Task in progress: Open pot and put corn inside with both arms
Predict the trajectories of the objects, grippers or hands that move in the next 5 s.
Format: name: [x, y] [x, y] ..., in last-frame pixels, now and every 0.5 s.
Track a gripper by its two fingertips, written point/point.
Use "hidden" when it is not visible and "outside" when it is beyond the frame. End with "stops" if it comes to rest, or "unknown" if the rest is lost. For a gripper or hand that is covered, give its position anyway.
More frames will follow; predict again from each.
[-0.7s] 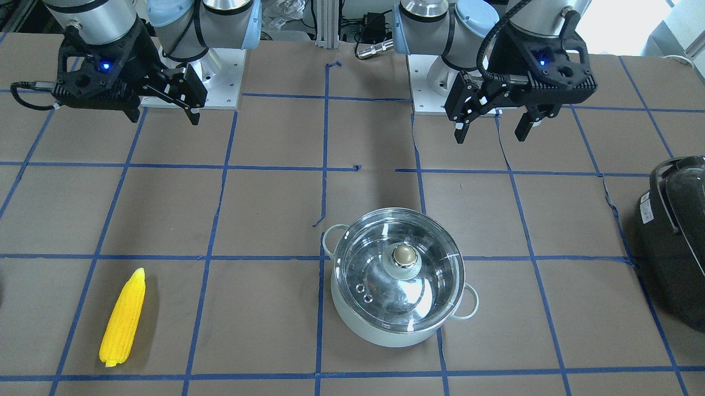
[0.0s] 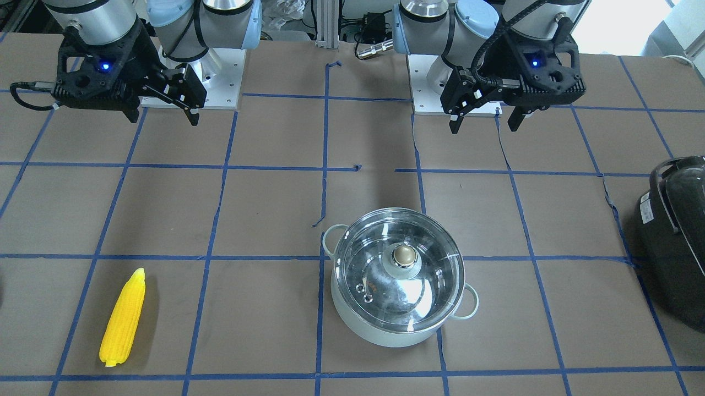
robot's left gripper: [508, 128]/[455, 130] [506, 132]/[452, 133] [506, 135]/[452, 136] [508, 137]/[453, 138] [468, 195]/[414, 194] [442, 243]/[391, 242] [432, 258]/[384, 257] [427, 266]/[382, 266] [420, 267]/[381, 266] [417, 264]/[381, 264] [413, 264]/[384, 264]
robot's right gripper: [193, 120]/[138, 117] [193, 122]/[137, 119] [193, 122]/[137, 119] [193, 122]/[137, 119] [191, 128]/[136, 125] [175, 171]/[121, 166] [148, 250]/[96, 242] [142, 293]/[95, 283] [138, 302]/[94, 291] [146, 307]/[104, 297] [146, 312]/[108, 303]

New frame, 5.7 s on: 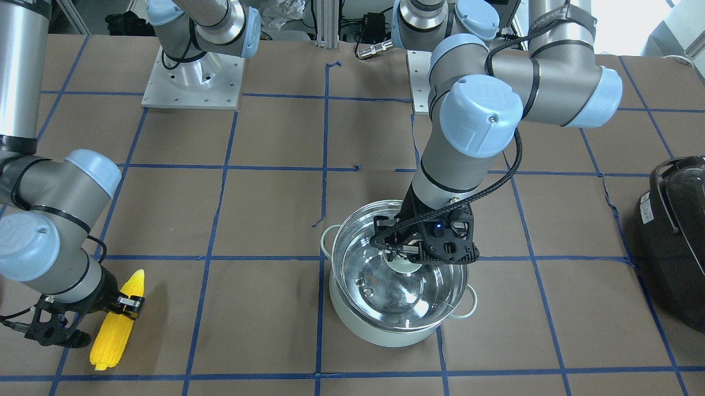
yellow corn cob: [118, 320] [191, 306] [264, 292] [327, 280] [378, 270] [390, 274] [394, 279] stops
glass pot lid with knob: [399, 263] [461, 270] [524, 278] [555, 282] [555, 282] [550, 281] stops
robot's left gripper: [428, 252]/[401, 252] [549, 245]/[523, 246] [578, 266]/[555, 266] [570, 280]/[548, 279] [570, 278]/[550, 280] [563, 273]/[543, 276] [576, 271]/[540, 277] [598, 249]/[557, 257] [554, 181]/[503, 190] [522, 145]/[468, 151] [512, 141]/[457, 142]
robot's right gripper: [128, 311]/[108, 307] [119, 299]/[97, 296] [233, 280]/[215, 277] [355, 258]/[337, 255] [400, 251]/[383, 249] [412, 258]/[387, 257] [410, 257]/[362, 260] [366, 247]/[316, 246] [300, 204]/[248, 200] [232, 148]/[176, 147] [177, 132]/[119, 128]

